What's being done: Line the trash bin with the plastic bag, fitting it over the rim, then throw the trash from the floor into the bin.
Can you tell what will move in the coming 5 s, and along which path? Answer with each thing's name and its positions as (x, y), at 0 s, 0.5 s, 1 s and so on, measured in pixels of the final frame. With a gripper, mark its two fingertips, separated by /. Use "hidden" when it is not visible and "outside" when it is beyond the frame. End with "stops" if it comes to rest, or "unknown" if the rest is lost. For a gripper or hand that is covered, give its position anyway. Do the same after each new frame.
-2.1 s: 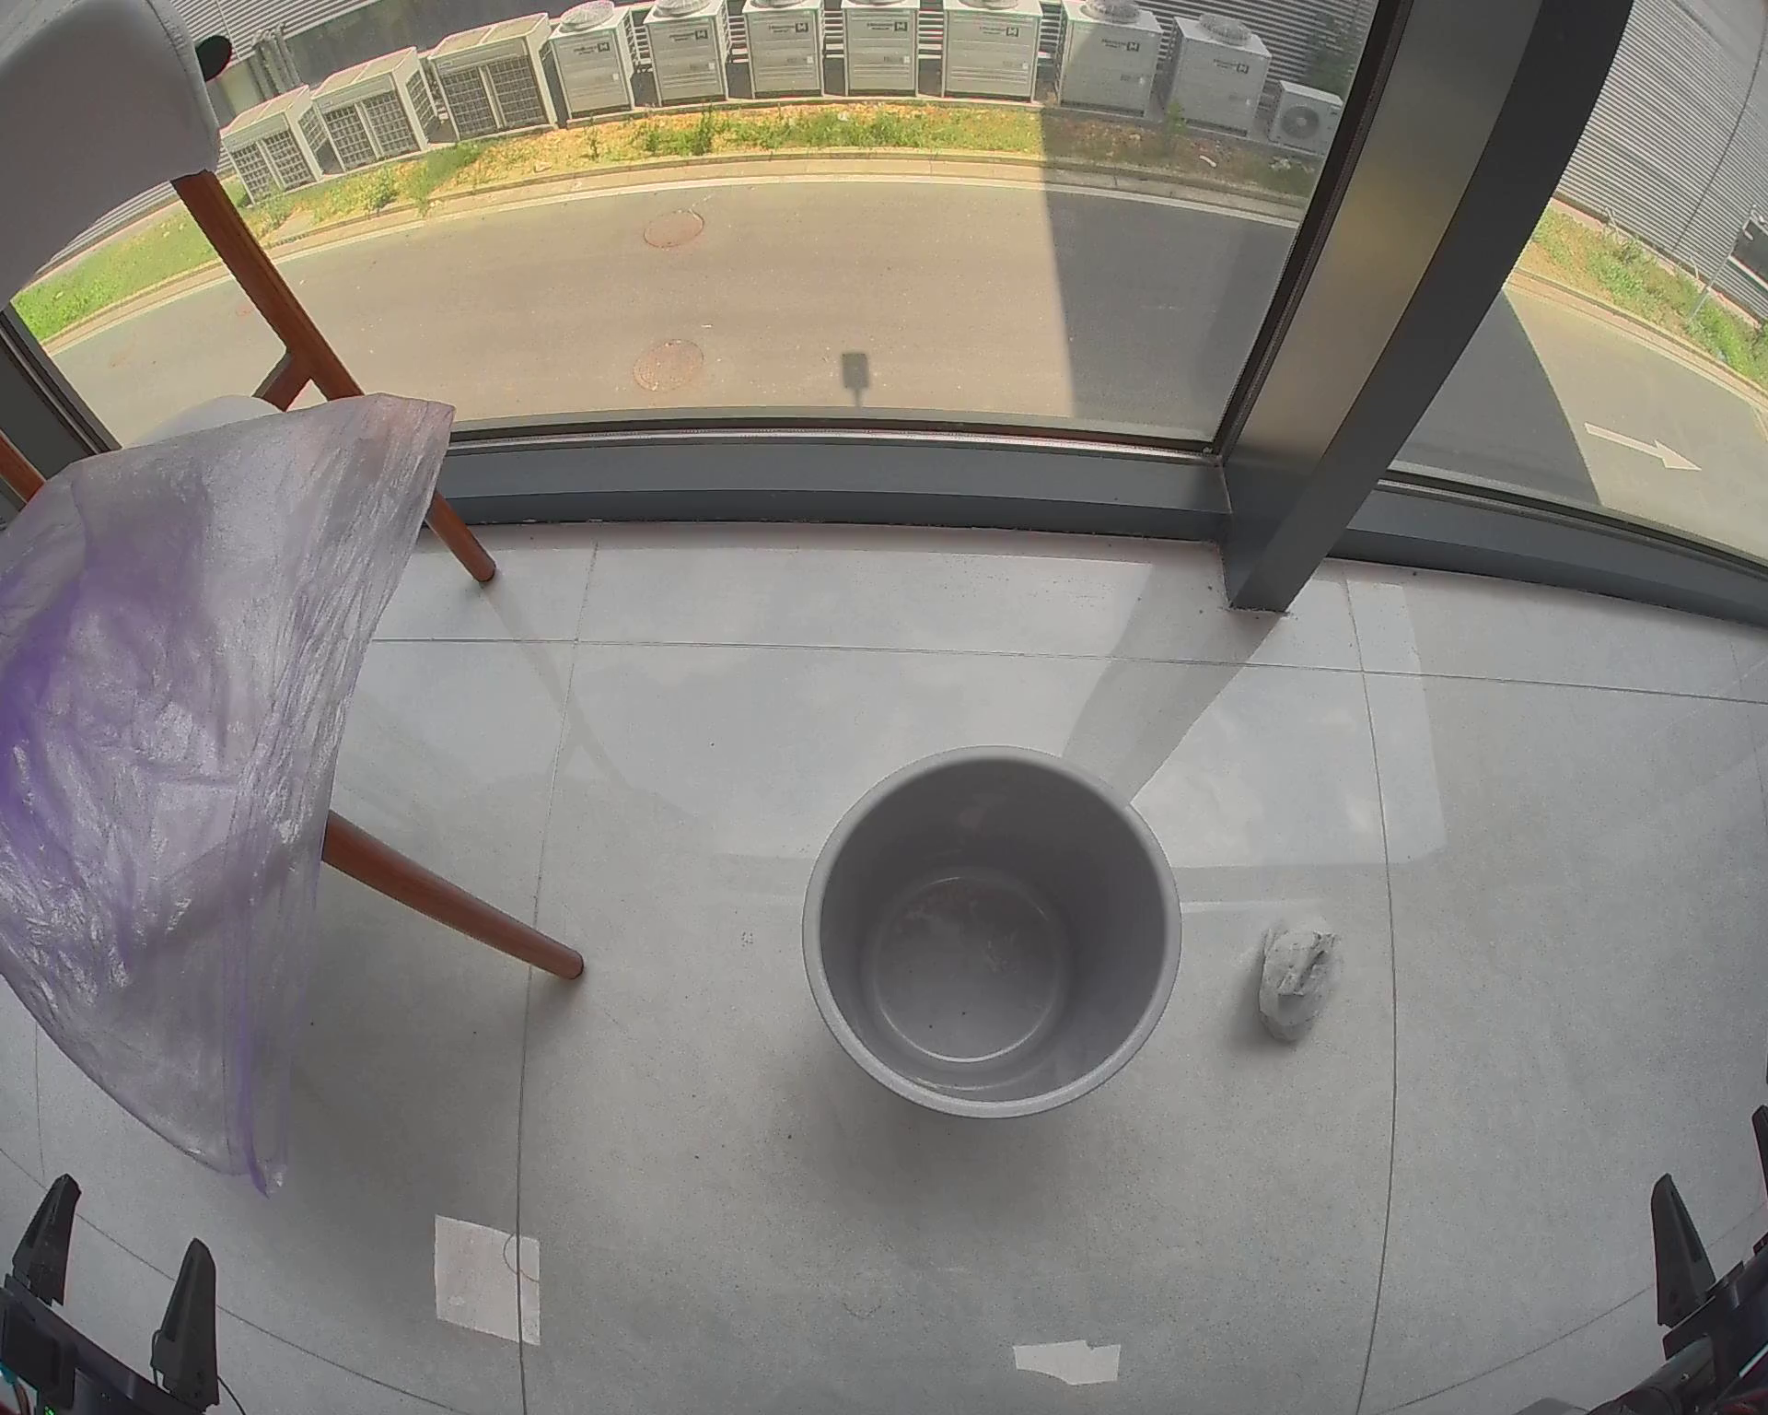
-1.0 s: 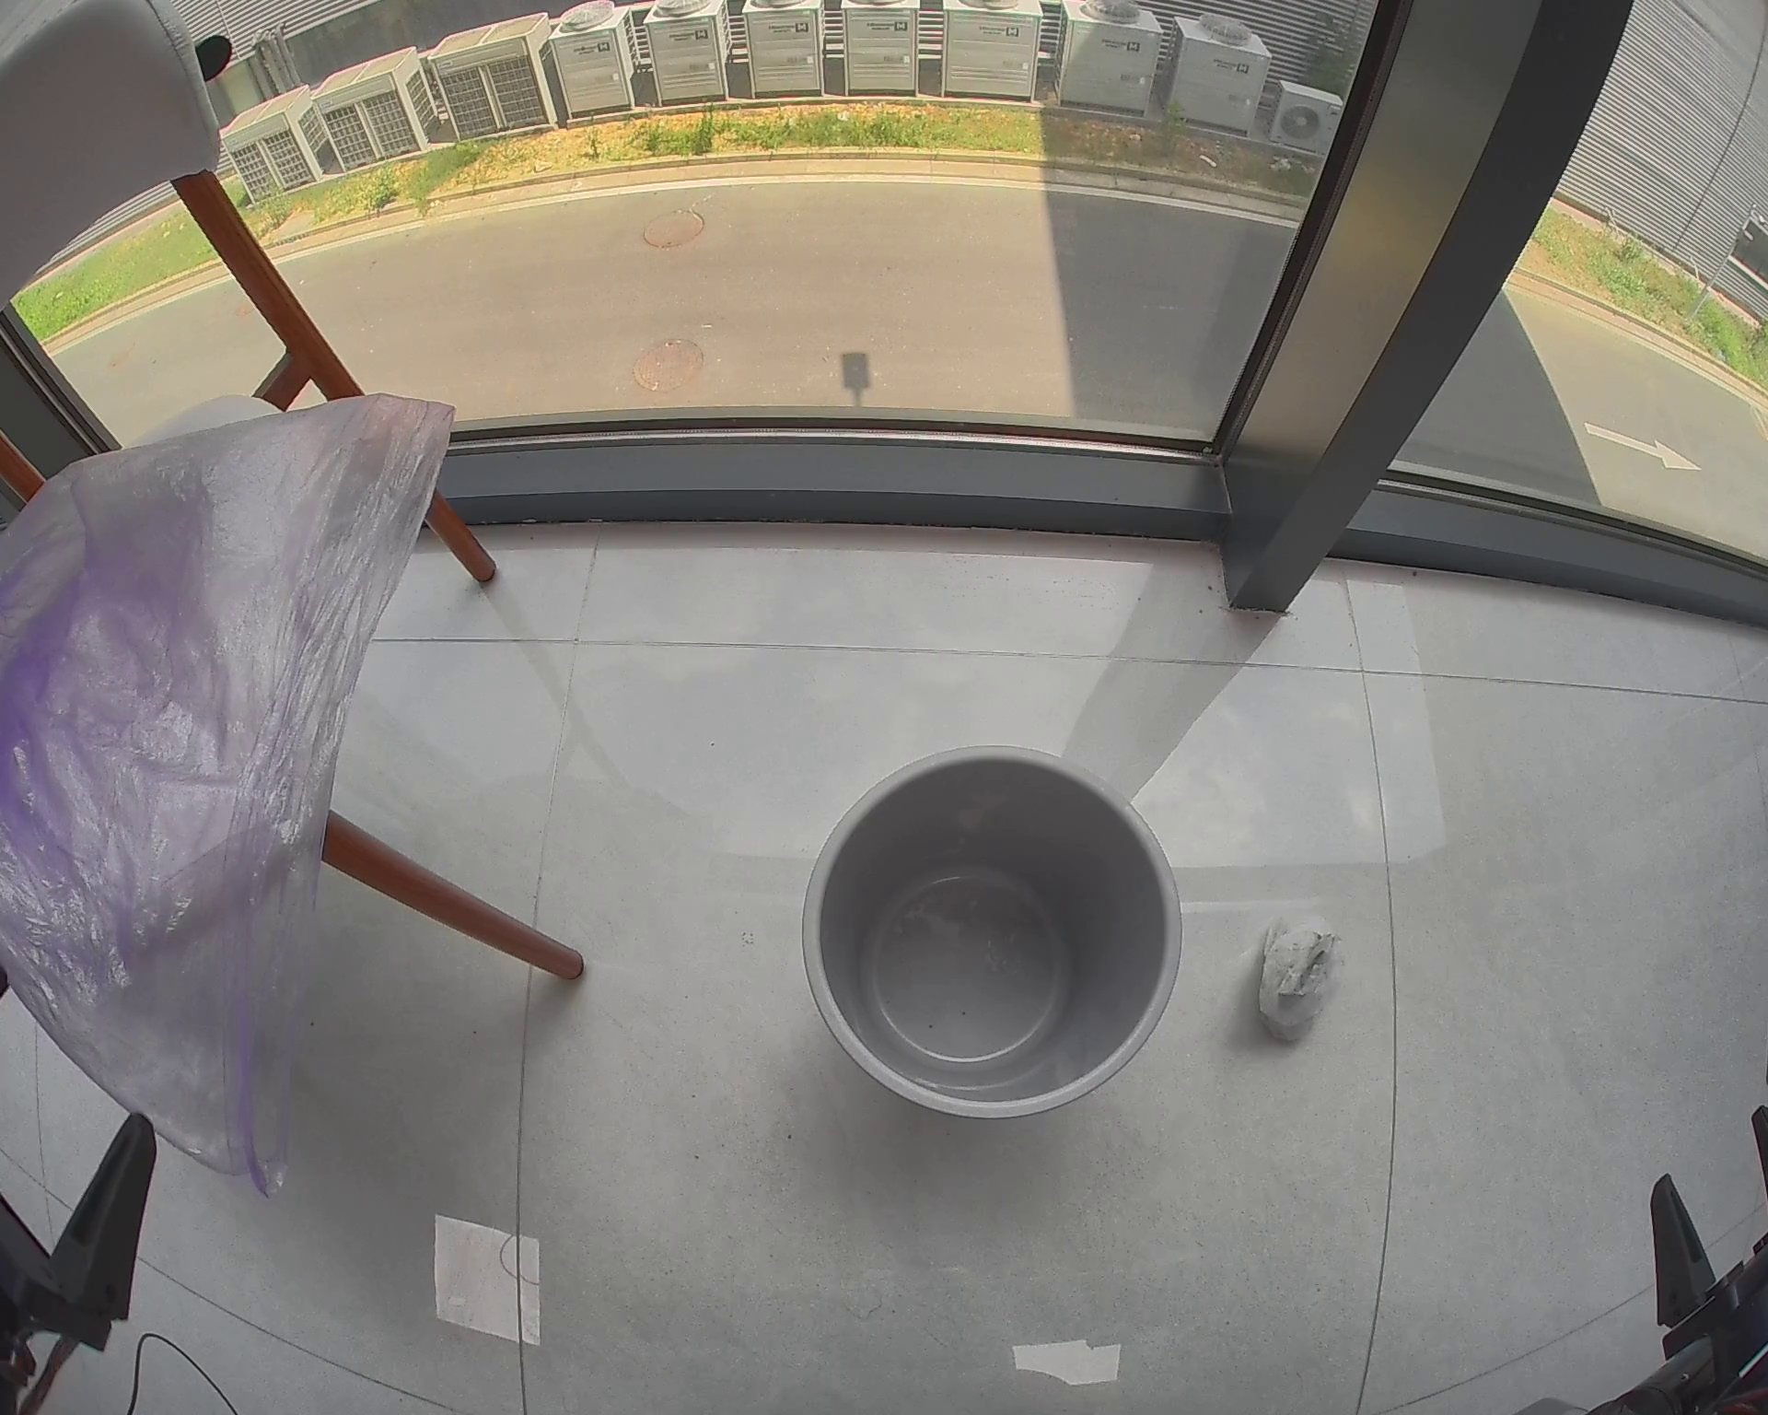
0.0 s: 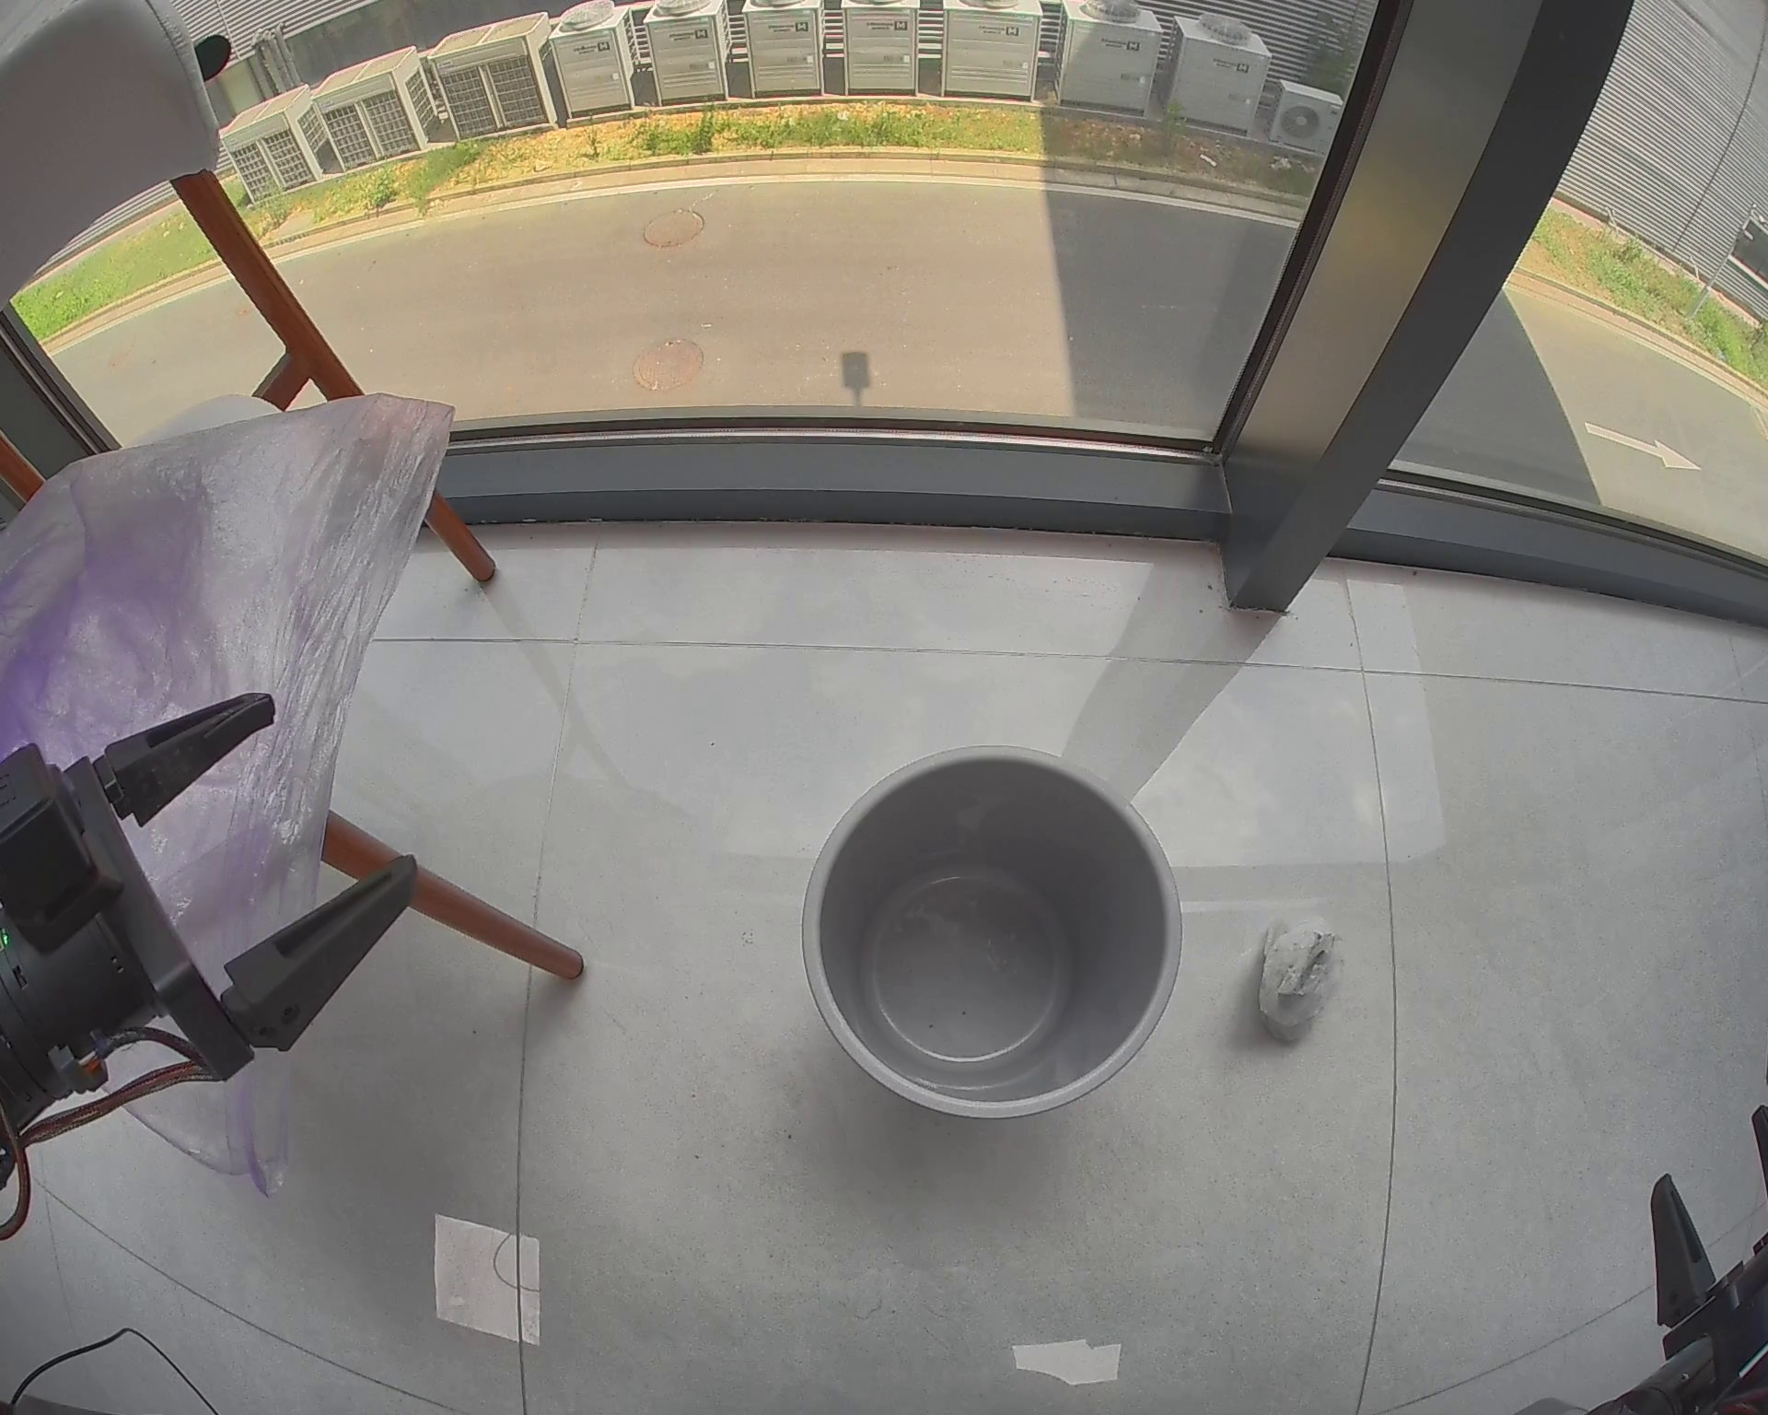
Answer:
translucent purple plastic bag: (182, 735) (182, 735) (182, 735) (182, 735) (182, 735) (186, 731) (197, 726) (236, 728) (320, 725) (501, 720) (665, 764)
robot's left gripper: (272, 712)/(405, 864) (276, 681)/(422, 801) (215, 696)/(361, 820) (244, 700)/(386, 835) (246, 679)/(387, 804) (243, 687)/(374, 807) (312, 741)/(323, 750) (286, 725)/(296, 733) (367, 729)/(377, 737) (580, 761)/(593, 774) (711, 835)/(725, 850)

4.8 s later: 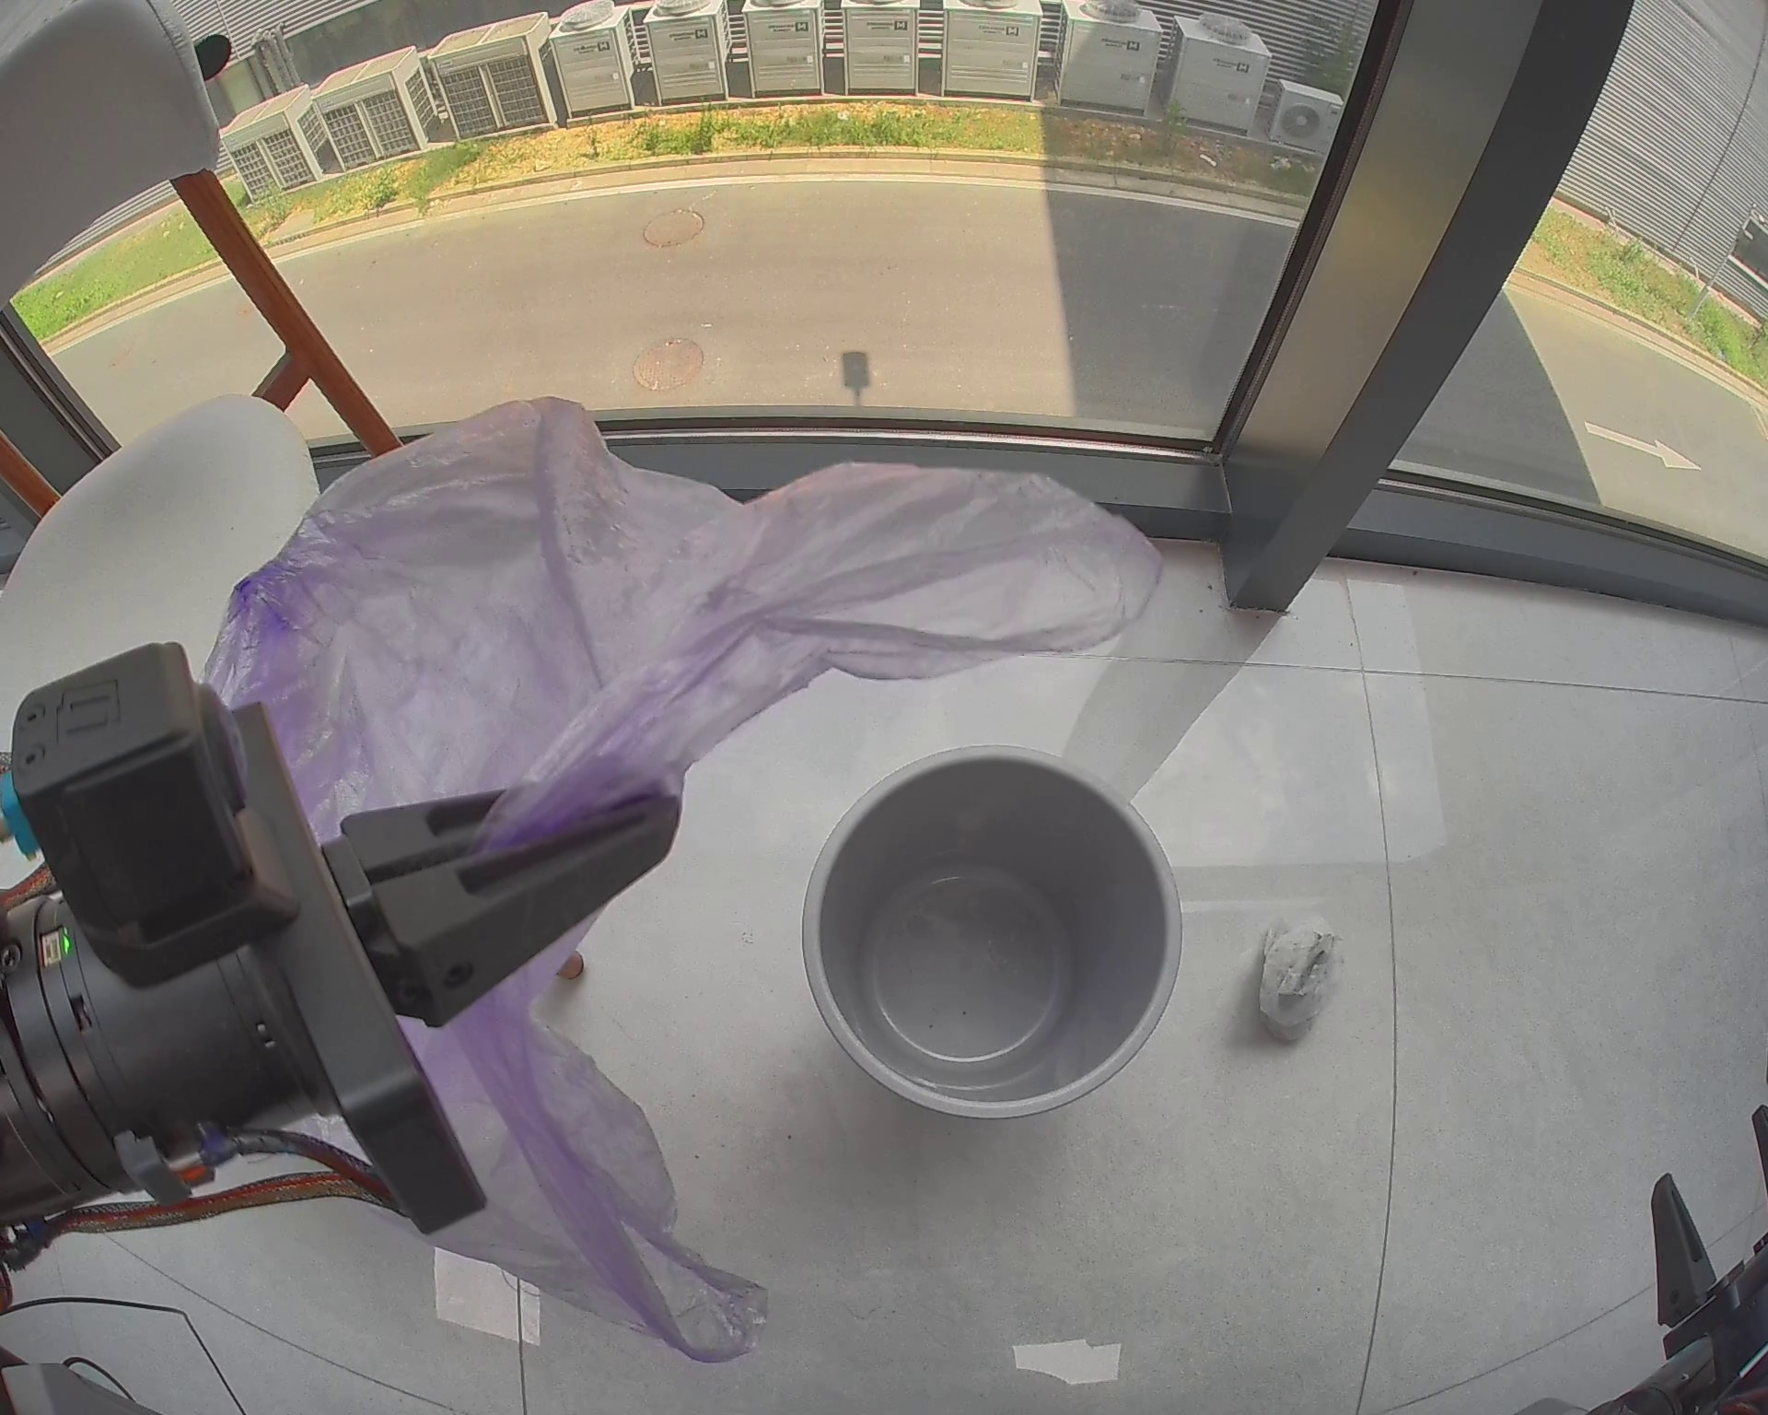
translucent purple plastic bag: (575, 746) (801, 790) (1017, 882) (953, 931) (923, 874) (966, 880) (1015, 913) (1028, 953) (1017, 956) stops
robot's left gripper: (656, 807)/(669, 821) (834, 900)/(848, 917) (907, 868)/(921, 883) (763, 792)/(774, 803) (829, 666)/(840, 675) (876, 723)/(887, 733) (943, 832)/(953, 842) (912, 907)/(922, 918) (873, 929)/(882, 940) (887, 907)/(898, 918) (900, 925)/(910, 936)
robot's right gripper: (1668, 1177)/(1759, 1117) (1669, 1177)/(1759, 1117) (1669, 1177)/(1759, 1117) (1669, 1177)/(1759, 1117) (1669, 1177)/(1759, 1117) (1669, 1177)/(1759, 1117) (1669, 1177)/(1759, 1117) (1665, 1180)/(1758, 1117) (1698, 1156)/outside (1680, 1013)/(1740, 970) (1469, 851)/(1553, 847)

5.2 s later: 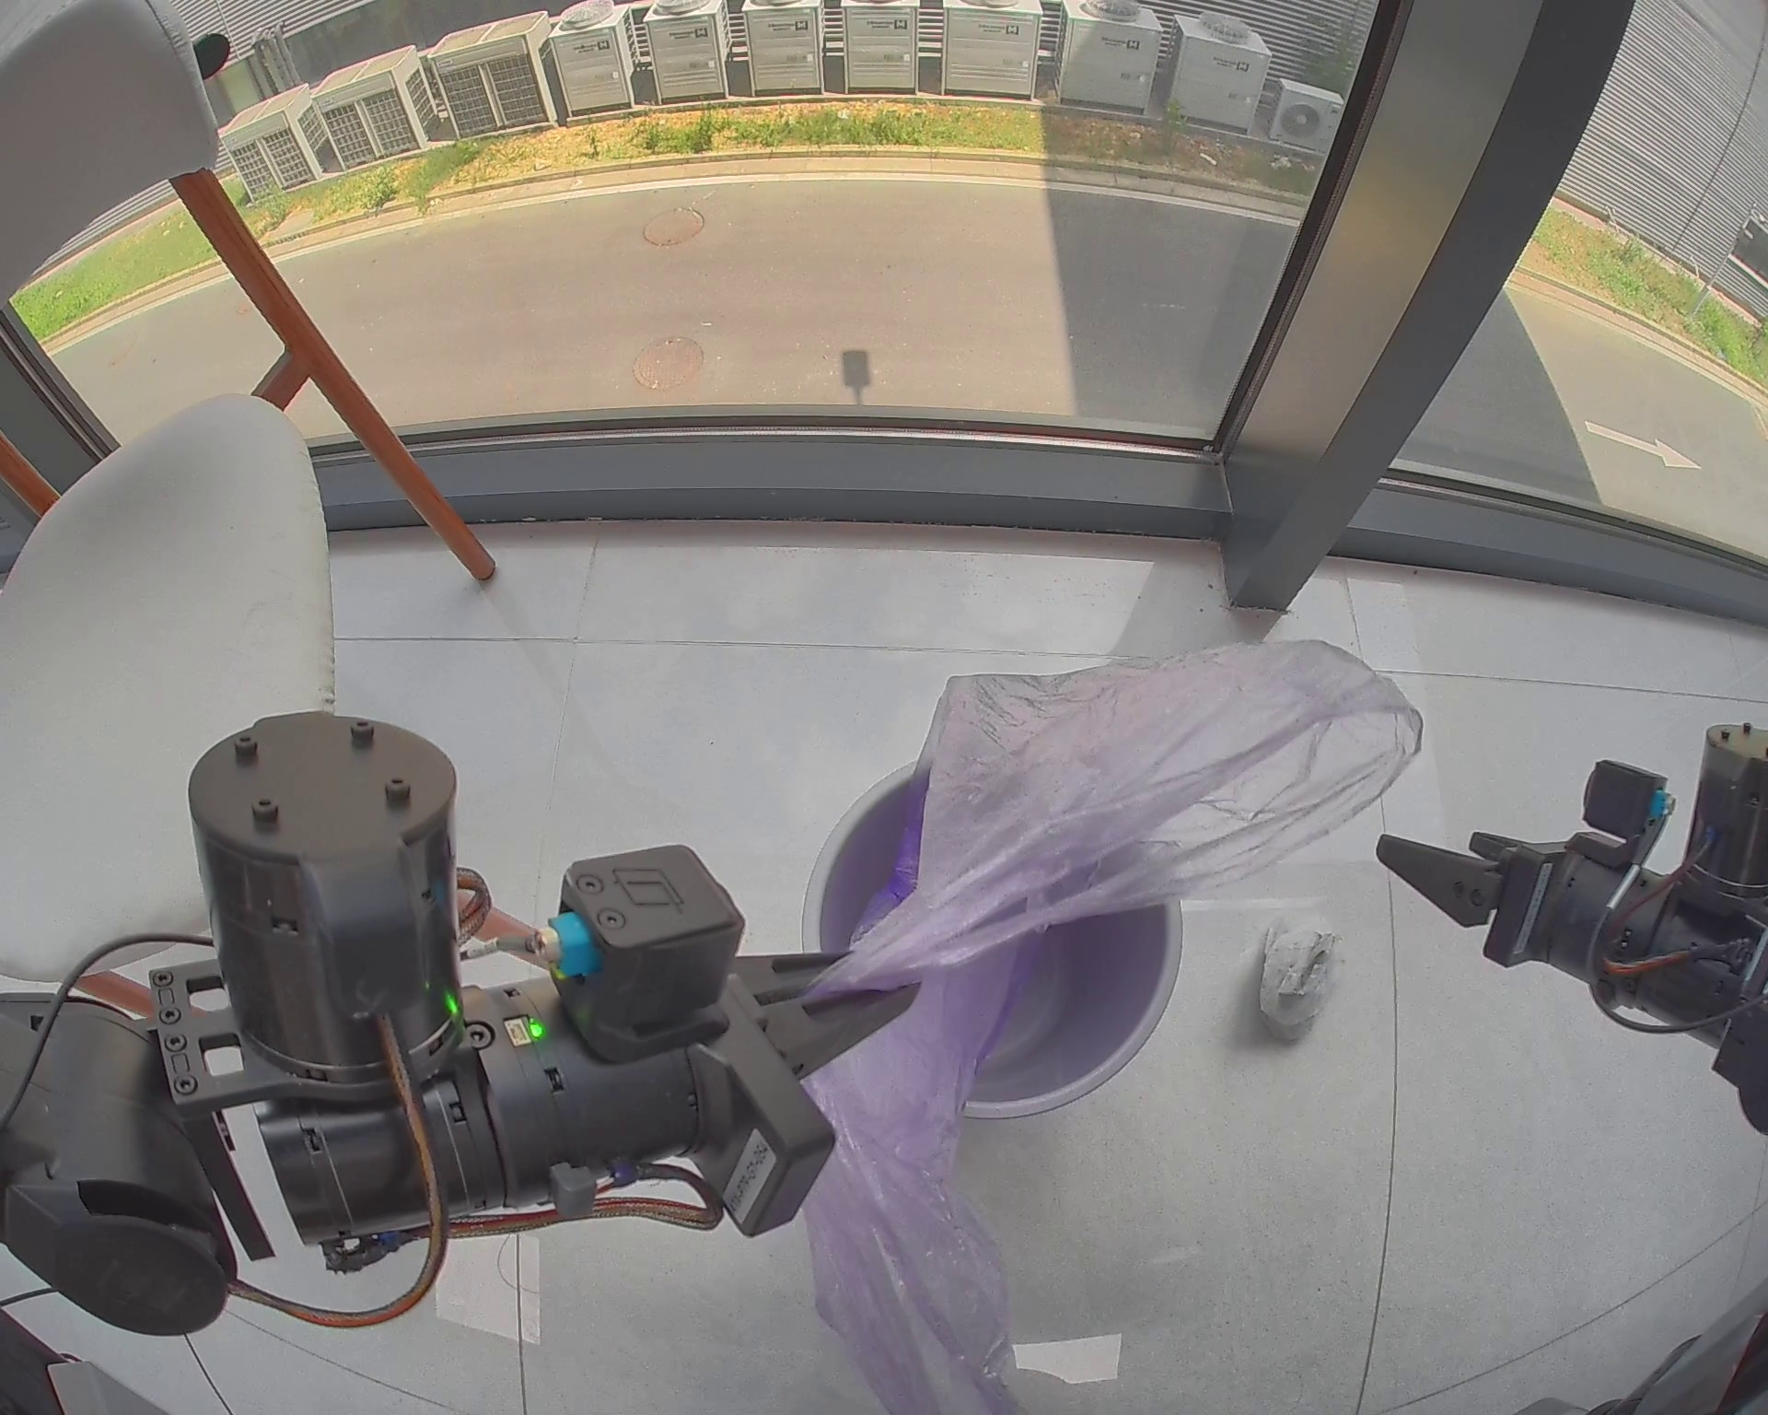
translucent purple plastic bag: (1017, 948) (1039, 978) (1037, 976) (1037, 970) (1042, 971) (1053, 989) (1066, 1017) (1028, 1000) (1044, 1014) (1133, 945) (1086, 917)
gray round trash bin: (992, 931) (992, 931) (992, 931) (992, 931) (992, 931) (992, 931) (992, 931) (992, 931) (997, 929) (992, 1003) (994, 976)
robot's left gripper: (902, 969)/(912, 980) (909, 1033)/(918, 1044) (912, 1037)/(920, 1049) (914, 1031)/(923, 1043) (921, 1022)/(930, 1034) (935, 1090)/(943, 1103) (942, 1116)/(948, 1129) (966, 1010)/(974, 1022) (1005, 825)/(1013, 835) (1017, 795)/(1026, 803) (974, 791)/(983, 799)
robot's right gripper: (1392, 844)/(1482, 843) (1316, 782)/(1320, 782) (1164, 768)/(1168, 768) (1076, 796)/(1080, 796) (1094, 913)/(1099, 912) (1250, 784)/(1254, 783) (1169, 703)/(1172, 702) (1045, 824)/(1049, 823) (1023, 878)/(1027, 876) (1176, 749)/(1180, 749) (1259, 815)/(1263, 815)

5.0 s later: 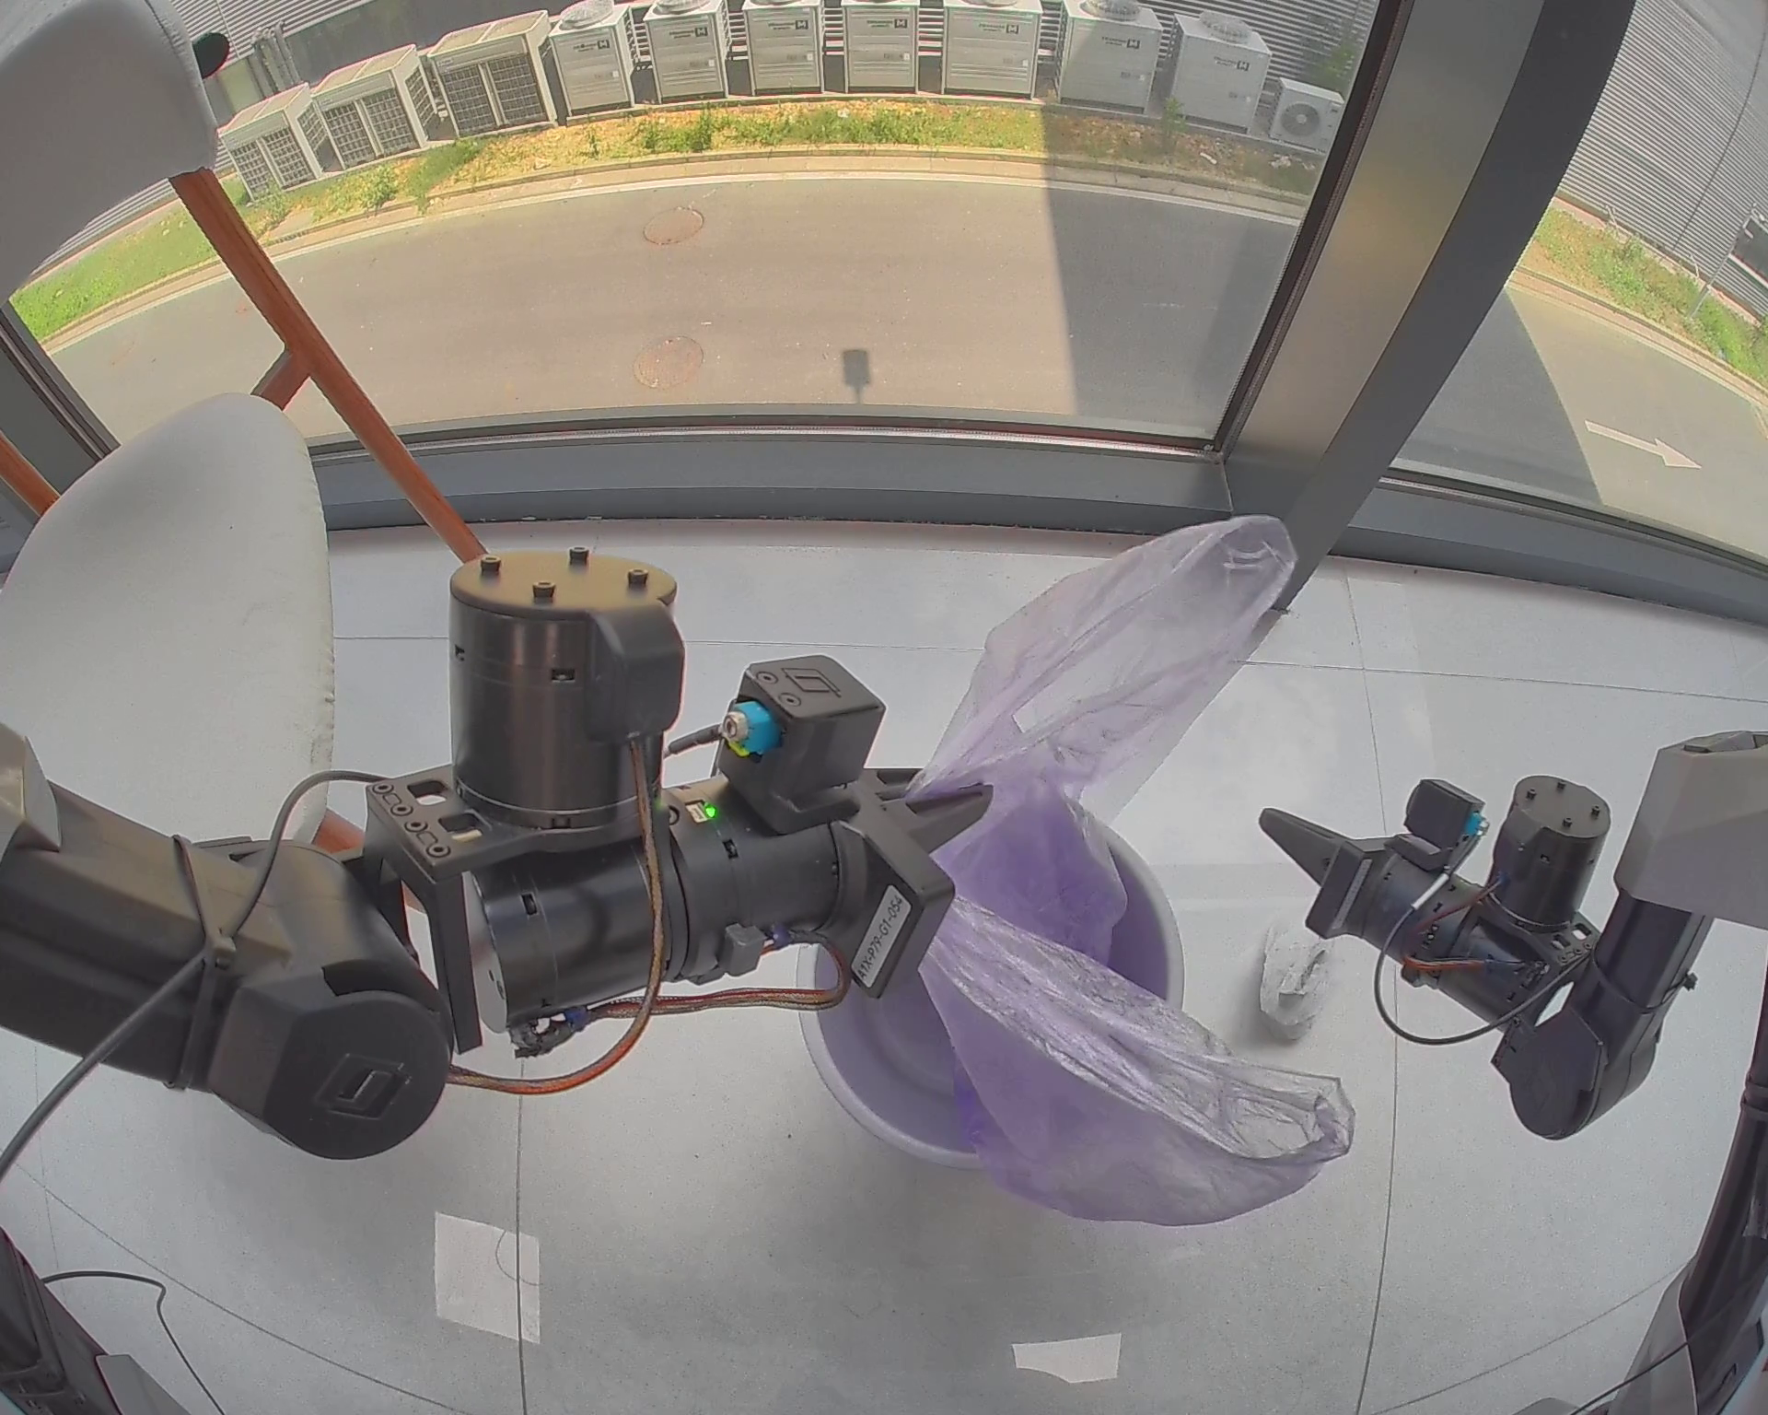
translucent purple plastic bag: (1086, 917) (1068, 906) (1051, 894) (1046, 876) (1049, 853) (1054, 878) (1056, 899) (1069, 893) (1080, 895) stops
robot's left gripper: (974, 791)/(983, 799) (928, 782)/(937, 789) (915, 799)/(924, 806) (911, 806)/(921, 812) (922, 804)/(931, 810) (921, 839)/(930, 845) (925, 848)/(934, 854) (939, 845)/(948, 851) (962, 849)/(971, 855) (941, 850)/(950, 856) (933, 859)/(942, 866)
robot's right gripper: (1259, 815)/(1263, 815) (1320, 1043)/(1323, 1041) (1195, 1184)/(1197, 1180) (1071, 1182)/(1073, 1178) (1025, 999)/(1028, 995) (1040, 1033)/(1044, 1029) (1125, 1229)/(1128, 1225) (1191, 940)/(1223, 941) (1184, 1060)/(1244, 1055) (1211, 1119)/(1248, 1115) (1285, 773)/(1339, 880)

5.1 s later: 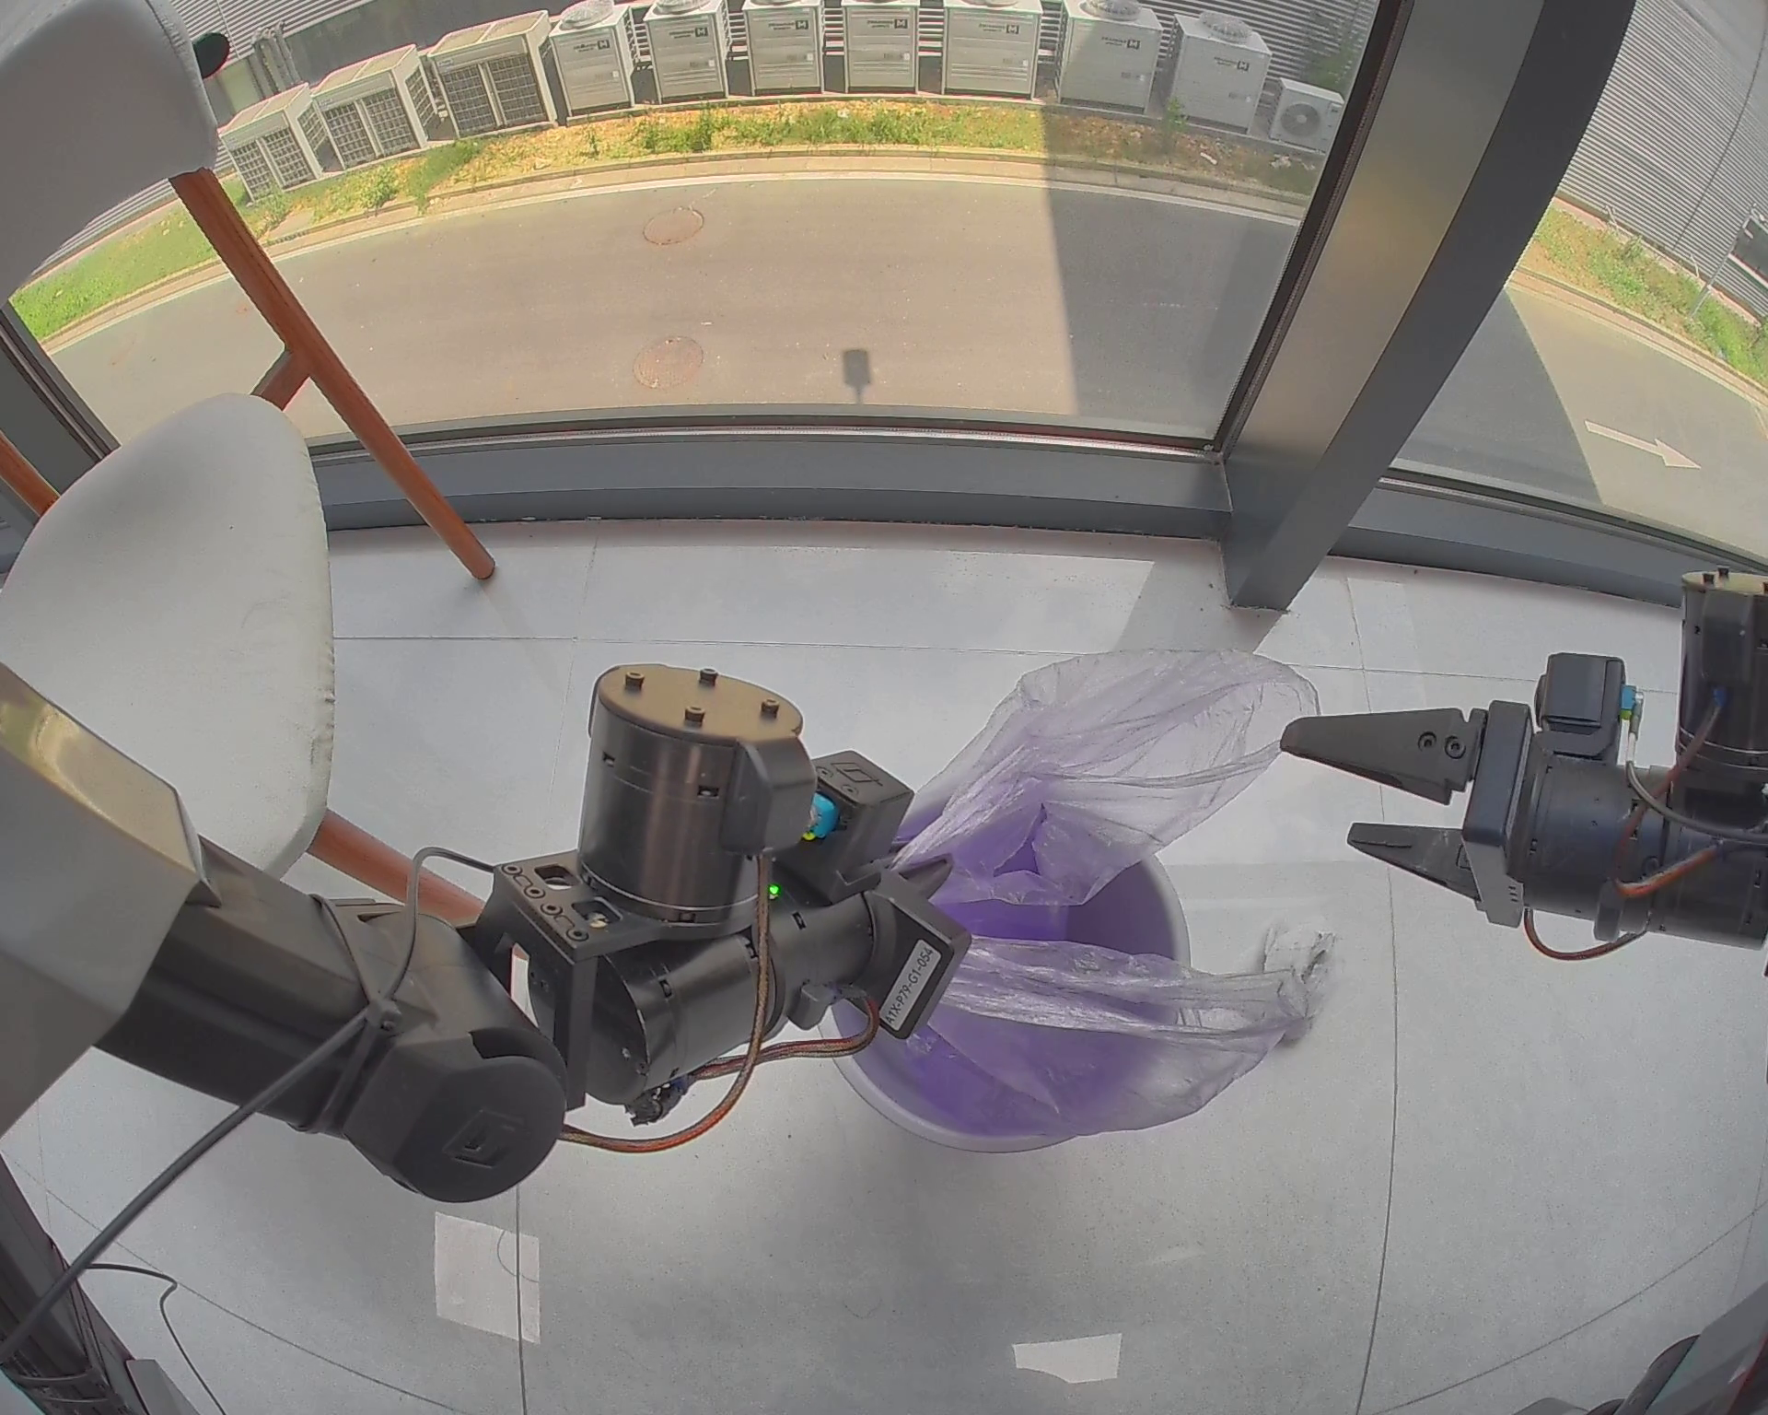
robot's left gripper: (932, 861)/(941, 867) (935, 864)/(944, 870) (940, 869)/(949, 875) (952, 878)/(961, 885) (951, 895)/(961, 902) (877, 827)/(1032, 938) (832, 789)/(996, 895) (904, 761)/(1070, 862) (905, 785)/(1063, 880) (862, 826)/(1014, 919) (825, 902)/(970, 1005)
robot's right gripper: (1292, 740)/(1356, 836) (1230, 738)/(1315, 819) (1173, 737)/(1266, 815) (1092, 771)/(1197, 839) (1135, 795)/(1140, 798) (1138, 812)/(1143, 815) (1141, 820)/(1147, 823) (1128, 837)/(1133, 840) (1133, 830)/(1139, 833) (1168, 764)/(1173, 768) (1202, 737)/(1207, 740)

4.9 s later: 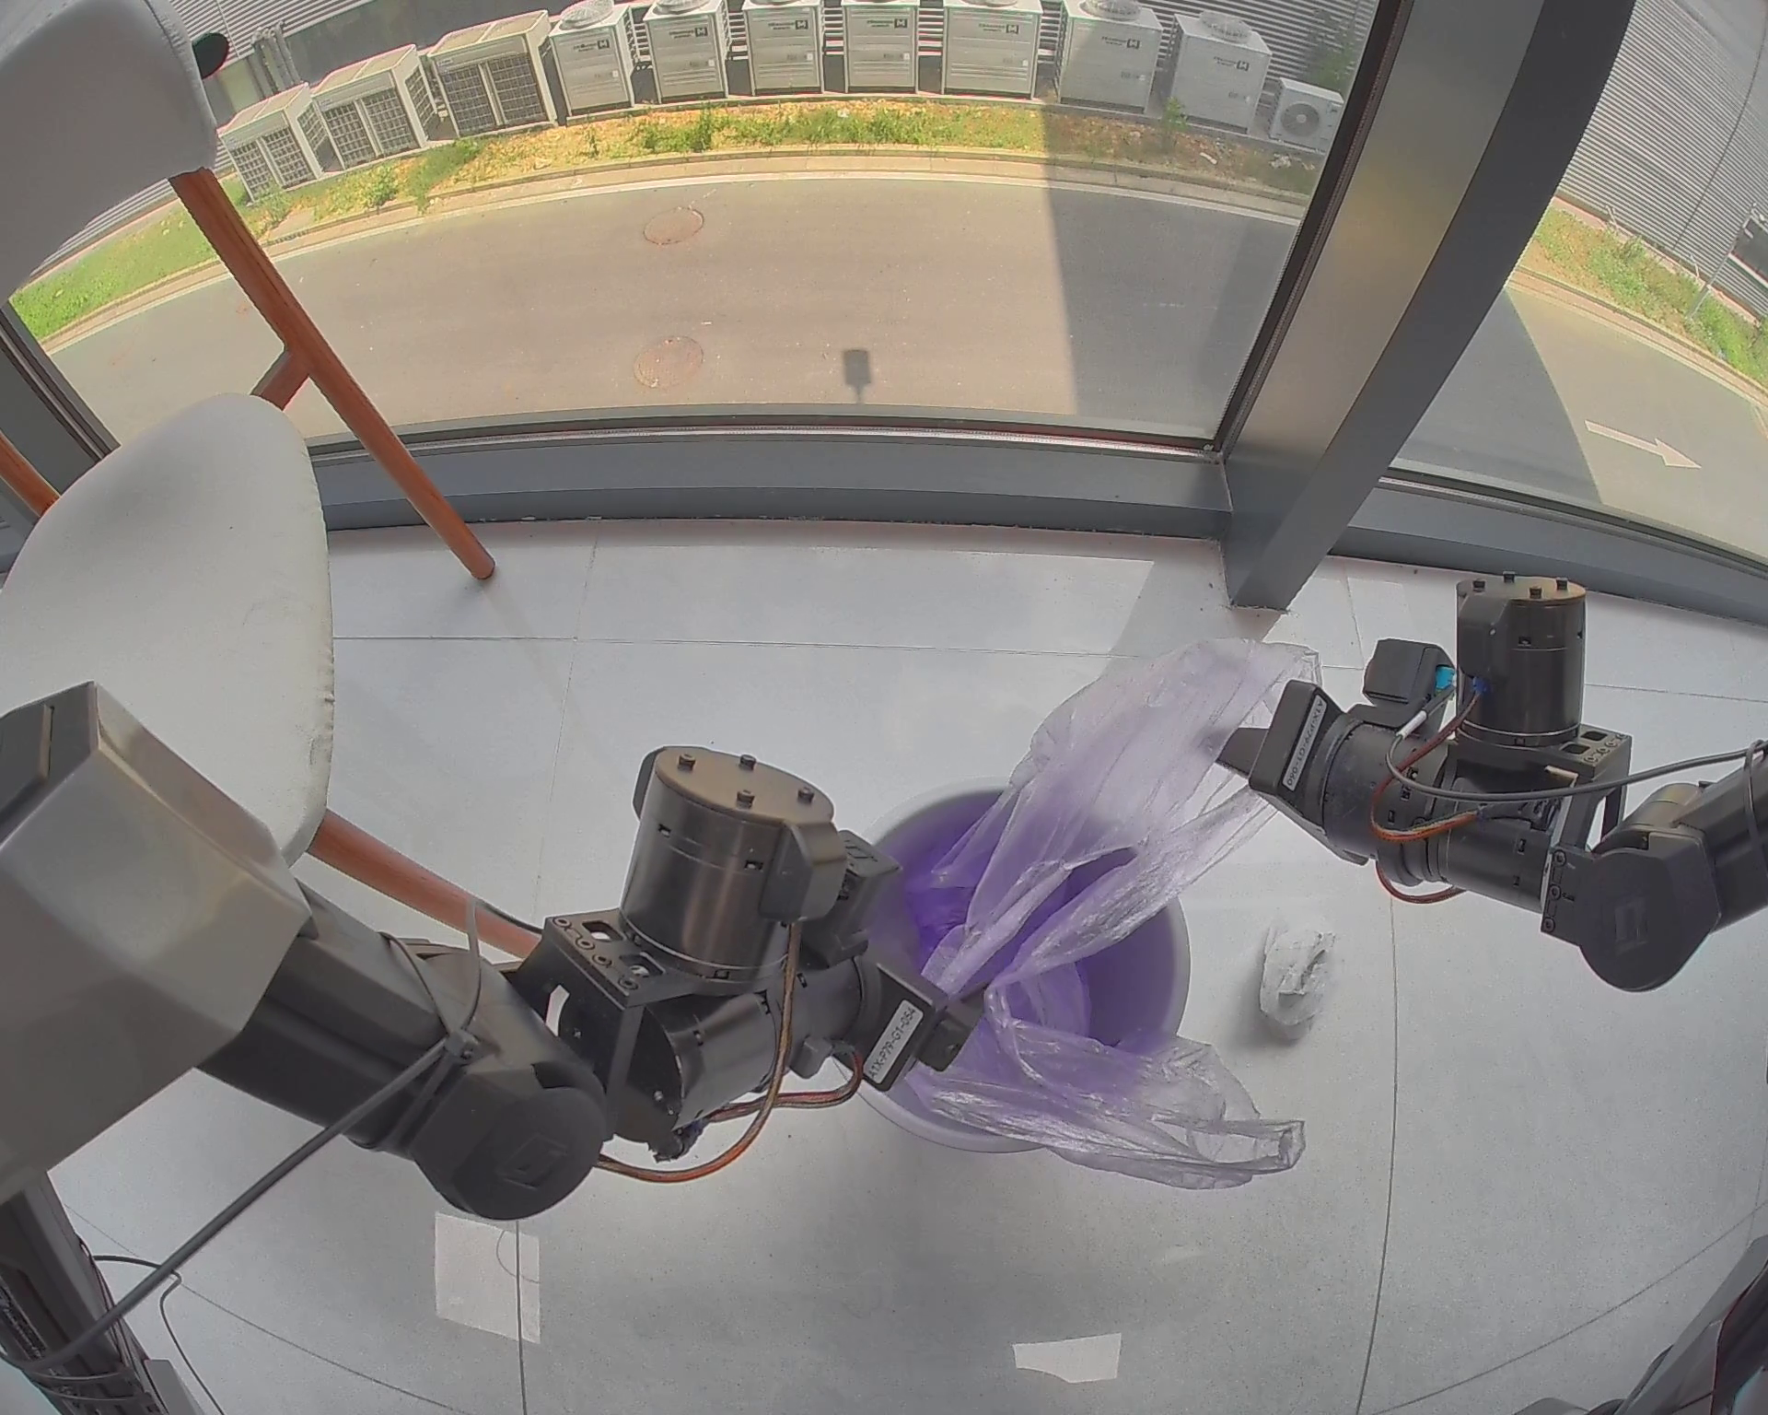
translucent purple plastic bag: (1091, 920) (1080, 926) (1069, 923) (1097, 926) (1100, 931) (1091, 934) (1083, 937) (1072, 937) (1064, 937) (1061, 945) (1064, 953)
robot's left gripper: (834, 884)/(981, 984) (840, 939)/(938, 1014) (858, 957)/(865, 963) (938, 898)/(946, 904) (920, 927)/(928, 933) (918, 935)/(926, 941) (921, 937)/(928, 943) (925, 946)/(932, 952) (933, 947)/(940, 953) (931, 951)/(938, 957) (923, 963)/(930, 969)
robot's right gripper: (1201, 738)/(1206, 741) (1202, 742)/(1206, 746) (1206, 769)/(1210, 770) (1253, 813)/(1257, 812) (1223, 895)/(1295, 883) (1143, 907)/(1240, 951) (1060, 918)/(1168, 971) (989, 877)/(1101, 961) (972, 836)/(1084, 935) (1005, 867)/(1060, 913) (1107, 914)/(1112, 916)

